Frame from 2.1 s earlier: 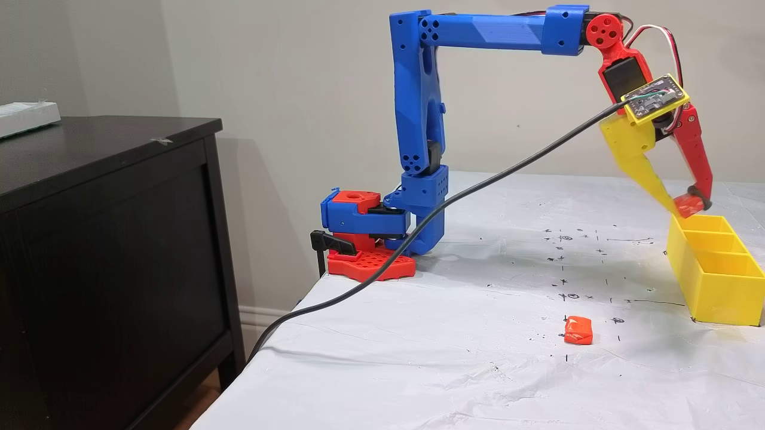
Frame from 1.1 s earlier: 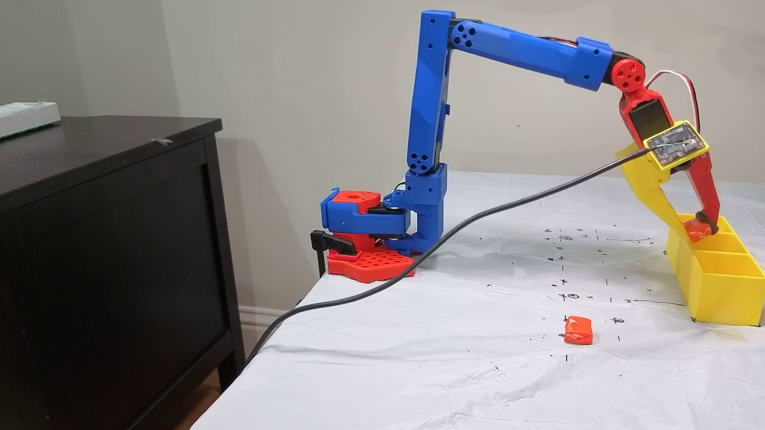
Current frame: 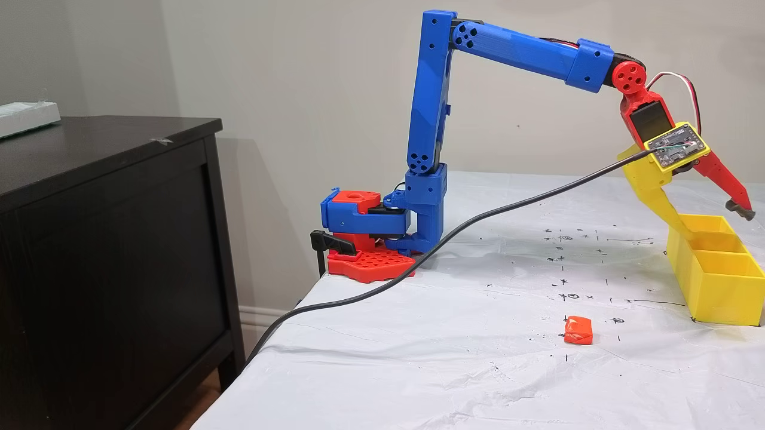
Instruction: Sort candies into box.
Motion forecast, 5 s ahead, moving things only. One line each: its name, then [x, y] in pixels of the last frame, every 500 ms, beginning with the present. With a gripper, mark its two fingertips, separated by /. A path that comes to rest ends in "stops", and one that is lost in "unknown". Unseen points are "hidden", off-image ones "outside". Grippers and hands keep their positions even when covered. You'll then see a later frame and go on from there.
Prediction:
orange wrapped candy: [578, 330] [578, 330] [578, 330] [578, 330] [578, 330] [578, 330] [578, 330] [582, 323] [613, 288] [670, 230] [698, 212]
yellow and red gripper: [693, 241]/[751, 217] [660, 235]/[693, 221] [628, 228]/[636, 225] [568, 273]/[596, 274] [541, 307]/[604, 311] [553, 320]/[620, 324] [559, 330]/[617, 335] [564, 330]/[605, 332] [599, 297]/[628, 294] [659, 240]/[686, 232] [688, 222]/[715, 212]

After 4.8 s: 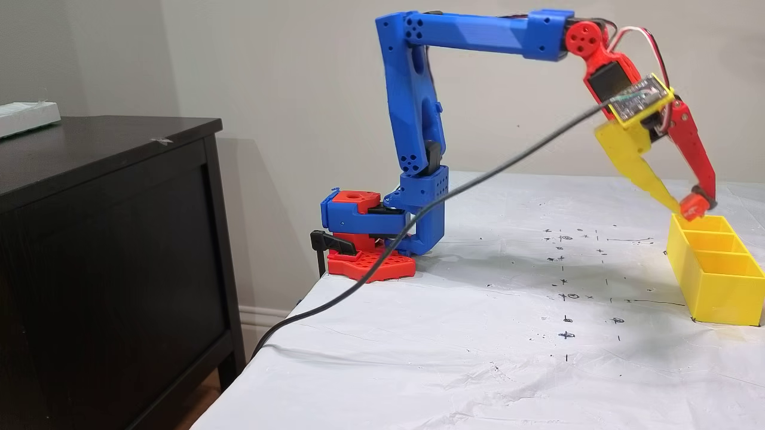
orange wrapped candy: [693, 207] [706, 219] [718, 232] [728, 243] [729, 244] hidden hidden hidden hidden hidden hidden
yellow and red gripper: [683, 216]/[710, 207] [696, 230]/[723, 220] [709, 244]/[736, 233] [720, 255]/[746, 244] [719, 255]/[744, 245] [710, 254]/[726, 247] [700, 253]/[709, 248] [632, 232]/[639, 228] [556, 259]/[561, 257] [566, 238]/[571, 234] [558, 244]/[568, 238]

